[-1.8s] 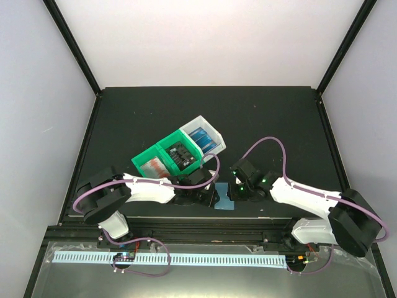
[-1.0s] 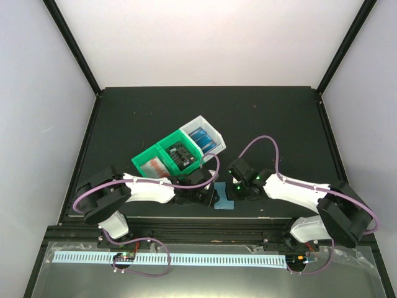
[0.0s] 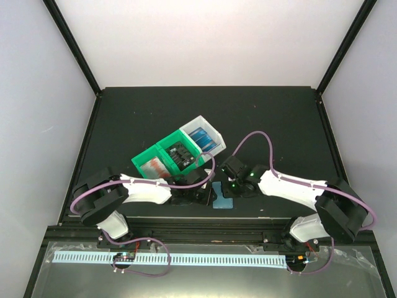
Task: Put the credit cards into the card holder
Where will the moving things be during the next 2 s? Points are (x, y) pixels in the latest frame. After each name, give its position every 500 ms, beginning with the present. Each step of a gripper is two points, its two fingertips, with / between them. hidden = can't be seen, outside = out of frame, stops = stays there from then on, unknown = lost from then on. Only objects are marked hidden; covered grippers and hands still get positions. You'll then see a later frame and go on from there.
robot's left gripper: (210, 195)/(216, 197) (210, 196)/(216, 197) (206, 192)/(212, 193) (184, 170)/(203, 174) (131, 155)/(154, 159)
robot's right gripper: (224, 192)/(227, 191) (224, 193)/(225, 193) (224, 192)/(225, 192) (233, 164)/(245, 164) (271, 158)/(296, 161)

